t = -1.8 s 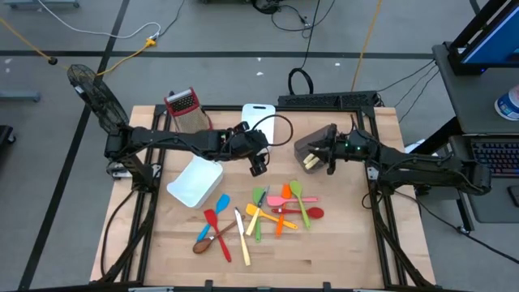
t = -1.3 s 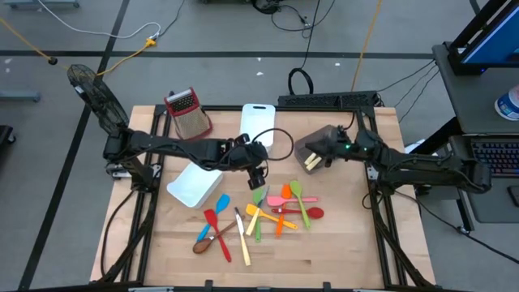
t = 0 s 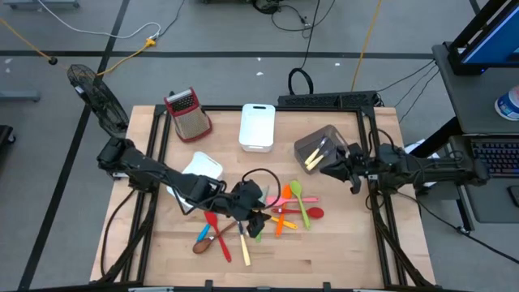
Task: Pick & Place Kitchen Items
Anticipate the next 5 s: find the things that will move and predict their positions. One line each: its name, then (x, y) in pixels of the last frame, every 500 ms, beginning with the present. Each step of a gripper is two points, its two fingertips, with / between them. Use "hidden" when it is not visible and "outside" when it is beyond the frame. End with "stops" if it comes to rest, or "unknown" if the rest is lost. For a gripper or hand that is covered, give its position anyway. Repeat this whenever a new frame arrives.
cream-handled table knife: (258, 211) (258, 211) (258, 211) (258, 211) (258, 211) (259, 211) (259, 212) (257, 211) (257, 204) (287, 175) (297, 167)
robot's left gripper: (266, 205)/(272, 216) (265, 205)/(273, 214) (260, 206)/(269, 213) (254, 217)/(264, 223) (250, 219)/(260, 225) (249, 224)/(259, 230) (252, 227)/(255, 229) (250, 225)/(253, 226) (255, 215)/(258, 216) (285, 196)/(287, 197) (295, 189)/(297, 189)
robot's right gripper: (320, 171)/(320, 171) (327, 172)/(327, 172) (334, 172)/(334, 172) stops

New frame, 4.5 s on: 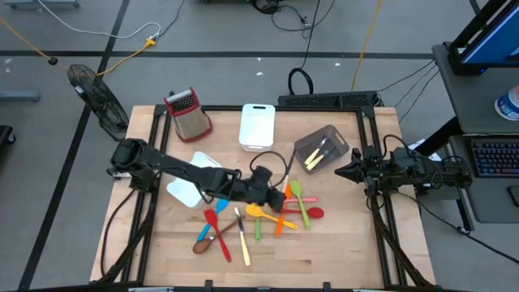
cream-handled table knife: (287, 175) (297, 167) (307, 160) (308, 158) (309, 159) (309, 161) (308, 163) (308, 163) (311, 165) (315, 165) (315, 155)
robot's left gripper: (285, 196)/(287, 197) (295, 189)/(297, 189) (304, 180)/(305, 180) (308, 172)/(308, 172) (308, 177)/(308, 177) (308, 184)/(308, 183) (308, 184)/(308, 184) (308, 185)/(308, 185) (308, 185)/(308, 184) (308, 185)/(307, 185) (305, 179)/(306, 182)
robot's right gripper: (335, 173)/(335, 173) (334, 171)/(334, 171) (328, 170)/(325, 167) (326, 164)/(320, 156) (313, 161)/(308, 151) (308, 168)/(301, 157) (313, 172)/(304, 160) (306, 170)/(299, 158) (303, 172)/(298, 165) (302, 174)/(301, 172) (298, 170)/(297, 169)

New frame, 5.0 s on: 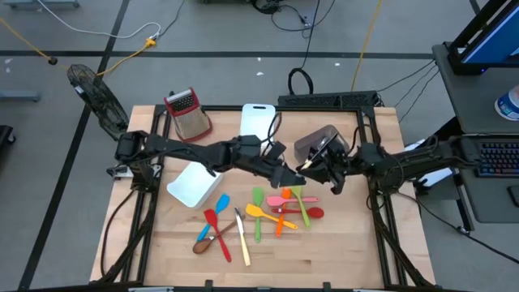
cream-handled table knife: (315, 155) (321, 144) (319, 147) (320, 150) (322, 151) (321, 154) (321, 150) (326, 152) (326, 151) stops
robot's left gripper: (305, 179)/(306, 182) (303, 163)/(305, 168) (302, 155)/(303, 163) (298, 154)/(300, 162) stops
robot's right gripper: (298, 170)/(297, 169) (305, 156)/(305, 155) (308, 154)/(308, 154) (314, 153)/(314, 155) (312, 152)/(312, 153) (308, 154)/(308, 156) (307, 150)/(307, 152) (307, 147)/(307, 152) (308, 145)/(307, 150) stops

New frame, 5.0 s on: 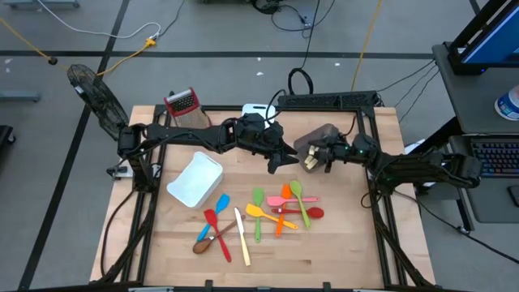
robot's left gripper: (297, 153)/(299, 161) (297, 153)/(299, 161) (298, 154)/(299, 161) (300, 160)/(301, 167) (300, 173)/(300, 181) (285, 206)/(286, 213) (258, 222)/(267, 226) (254, 235)/(263, 239) (249, 234)/(259, 236) stops
robot's right gripper: (308, 142)/(307, 150) (307, 136)/(305, 144) (304, 146)/(303, 154) (303, 155)/(303, 163) (307, 149)/(304, 156) (316, 148)/(310, 151) (319, 151)/(312, 152) (331, 165)/(321, 162) (335, 174)/(326, 170) (323, 183)/(320, 175) (334, 173)/(333, 165)

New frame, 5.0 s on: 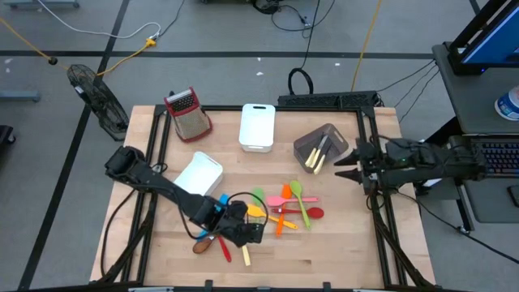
cream-handled table knife: (242, 237) (242, 237) (242, 237) (243, 237) (243, 236) (243, 236) (244, 237) (243, 236) (241, 229) (262, 220) (285, 206)
robot's left gripper: (248, 235)/(258, 237) (248, 237)/(258, 238) (246, 253)/(257, 253) (243, 252)/(254, 251) (242, 253)/(252, 252) (237, 251)/(245, 251) (238, 250)/(240, 249) (240, 248)/(242, 248) (242, 244)/(244, 243) (259, 236)/(261, 236) (287, 220)/(288, 221)

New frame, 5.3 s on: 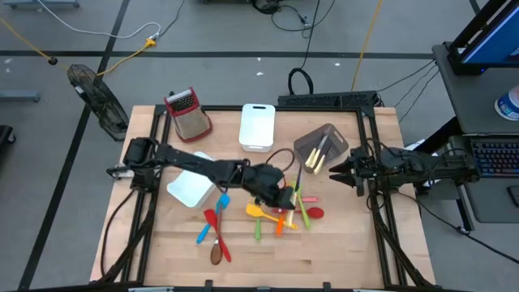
cream-handled table knife: (294, 195) (302, 167) (305, 154) (303, 152) (303, 151) (302, 151) (302, 149) (298, 150) (296, 151) (302, 144) (311, 137)
robot's left gripper: (293, 208)/(294, 208) (301, 182)/(302, 181) (303, 166)/(304, 165) (301, 168)/(302, 168) (301, 166)/(302, 166) (301, 167)/(302, 167) (299, 165)/(301, 166) (296, 166)/(298, 166) (296, 165)/(298, 165) (294, 160)/(297, 160) (293, 146)/(295, 147)
robot's right gripper: (329, 176)/(329, 171) (320, 173)/(319, 168) (311, 172)/(311, 167) (306, 176)/(306, 171) (305, 177)/(305, 169) (297, 177)/(298, 169) (290, 175)/(293, 169) (288, 175)/(291, 171) (290, 174)/(291, 173) (293, 168)/(294, 167) (303, 156)/(303, 157)

